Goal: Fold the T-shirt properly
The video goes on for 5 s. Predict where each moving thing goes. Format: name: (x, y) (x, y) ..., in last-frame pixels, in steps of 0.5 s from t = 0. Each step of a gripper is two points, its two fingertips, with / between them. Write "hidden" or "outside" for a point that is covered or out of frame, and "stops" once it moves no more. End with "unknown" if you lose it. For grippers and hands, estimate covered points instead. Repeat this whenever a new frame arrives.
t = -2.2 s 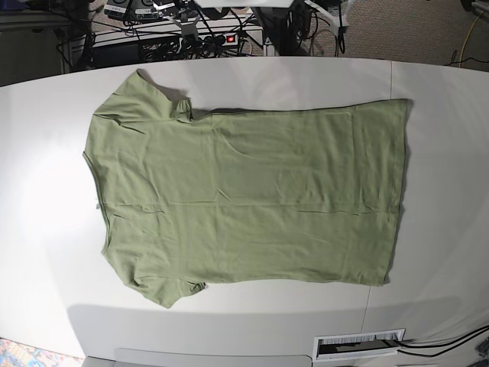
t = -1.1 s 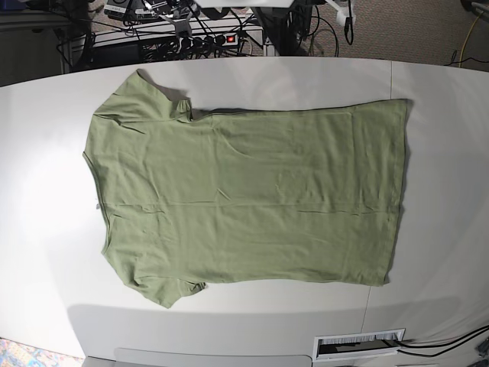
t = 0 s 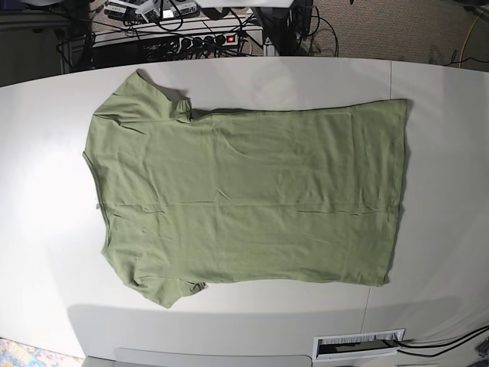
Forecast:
robot's left gripper: outside outside outside outside (360, 30)/(359, 29) (367, 74)/(367, 73) (390, 96)/(384, 85) (391, 110)/(385, 97) (386, 118)/(380, 104) (383, 115)/(383, 114) (380, 105)/(380, 104)
robot's right gripper: outside outside outside (122, 17)/(121, 18) (107, 38)/(107, 39) (103, 60)/(102, 61) (96, 71)/(90, 79) (96, 72)/(89, 81) (94, 74)/(87, 82) (93, 74)/(86, 82) (102, 67)/(94, 78)

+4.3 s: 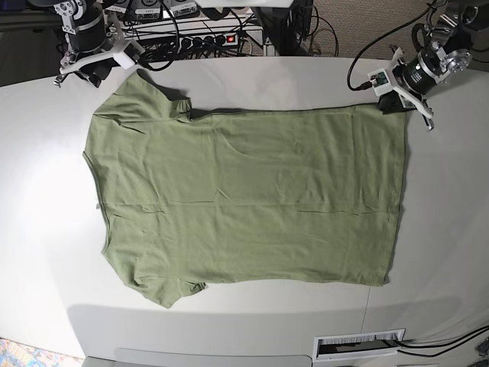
green T-shirt: (241, 193) (241, 192) (241, 192) (241, 191) (241, 190) (241, 190) (242, 178) (242, 165) (244, 174) (244, 181) (244, 183)
robot's left gripper: (382, 115)/(380, 109) (385, 115)/(384, 114) (378, 104)/(378, 103) (378, 104)/(378, 103) (378, 104)/(377, 103) (378, 104)/(377, 103) (379, 80)/(379, 79) (394, 93)/(394, 92) (387, 153)/(386, 152) (393, 154)/(392, 153) (389, 169)/(389, 168)
robot's right gripper: (94, 74)/(86, 82) (87, 77)/(81, 86) (118, 60)/(108, 76) (125, 69)/(115, 83) (135, 67)/(124, 81) (118, 80)/(118, 81) (117, 68)/(117, 68) (92, 77)/(91, 78) (96, 118)/(96, 118) (94, 136)/(94, 136) (98, 155)/(97, 156)

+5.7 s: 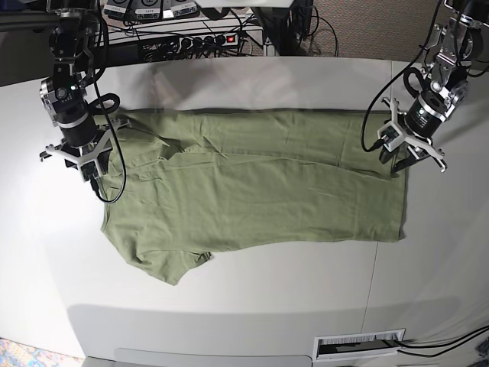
green T-shirt: (244, 183) (244, 183) (244, 177) (240, 148) (241, 139) (241, 139) (241, 139) (241, 139) (240, 140) (238, 141) (236, 141)
robot's left gripper: (391, 176)/(382, 165) (371, 144)/(371, 143) (374, 127)/(373, 127) (373, 86)/(373, 85) (375, 93)/(375, 93) (427, 186)/(417, 176) (424, 196)/(413, 189) (415, 189)/(403, 183) (401, 186)/(397, 185) (391, 197)/(390, 196) (373, 174)/(373, 174)
robot's right gripper: (102, 164)/(91, 168) (117, 160)/(117, 160) (105, 137)/(105, 138) (92, 115)/(92, 115) (80, 123)/(79, 123) (83, 138)/(83, 138) (84, 139)/(84, 139) (84, 139)/(83, 139) (84, 139)/(83, 140) (86, 182)/(80, 184) (103, 227)/(92, 229)

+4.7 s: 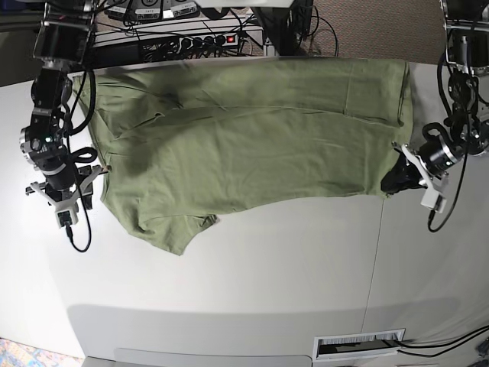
robot's left gripper: (383, 192)/(383, 191) (375, 165)/(374, 164) (375, 162)/(374, 162) (375, 162)/(374, 162) (376, 173)/(375, 172) (363, 148)/(362, 147) stops
robot's right gripper: (88, 199)/(78, 201) (113, 240)/(103, 244) (126, 222)/(117, 226) (129, 220)/(129, 220) (108, 227)/(107, 228) (109, 226)/(102, 230) (130, 241)/(118, 248) (128, 231)/(116, 238) (129, 220)/(128, 220) (129, 221)/(129, 221) (114, 216)/(114, 216)

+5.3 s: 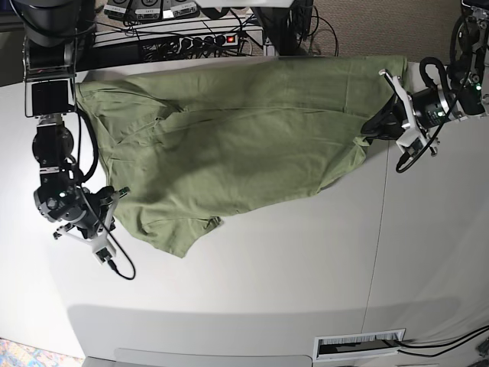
green T-shirt: (230, 138) (230, 138) (230, 138) (230, 138) (229, 138) (228, 138) (220, 136) (213, 132) (211, 121) (215, 117) (216, 115)
robot's left gripper: (363, 136)/(363, 135) (363, 136)/(363, 135) (363, 136)/(363, 135) (363, 136)/(363, 135) (363, 136)/(363, 135) (359, 137)/(358, 136) (368, 129)/(368, 128) (372, 99)/(371, 98) (377, 99)/(376, 99) (378, 97)/(377, 97) (379, 93)/(376, 89)
robot's right gripper: (108, 218)/(107, 218) (138, 242)/(123, 249) (133, 228)/(119, 234) (137, 216)/(136, 217) (141, 217)/(140, 217) (131, 218)/(130, 218) (126, 220)/(126, 221) (103, 233)/(102, 234) (94, 214)/(93, 214) (89, 193)/(88, 194) (89, 182)/(88, 183)

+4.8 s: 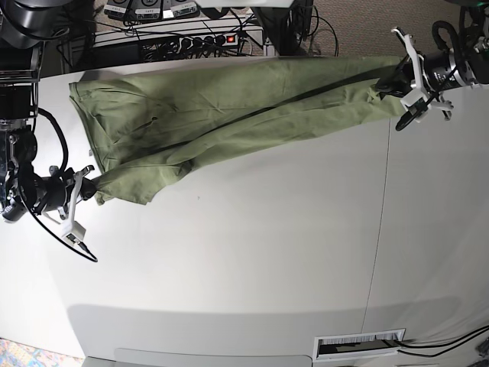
green T-shirt: (215, 115) (217, 114) (218, 114) (218, 114) (218, 114) (219, 115) (222, 117) (225, 119) (223, 121) (218, 124) (205, 125)
robot's left gripper: (378, 91)/(377, 90) (383, 103)/(373, 89) (400, 109)/(388, 98) (405, 84)/(392, 78) (388, 97)/(376, 92) (380, 113)/(379, 112) (386, 116)/(375, 111) (416, 116)/(402, 109) (400, 104)/(389, 100) (381, 122)/(380, 121) (335, 129)/(334, 127)
robot's right gripper: (89, 182)/(88, 183) (91, 181)/(87, 184) (138, 171)/(135, 174) (141, 167)/(138, 170) (154, 168)/(151, 170) (163, 151)/(159, 153) (163, 142)/(160, 145) (163, 142)/(160, 144) (163, 142)/(160, 144) (173, 131)/(171, 133) (173, 131)/(172, 132)

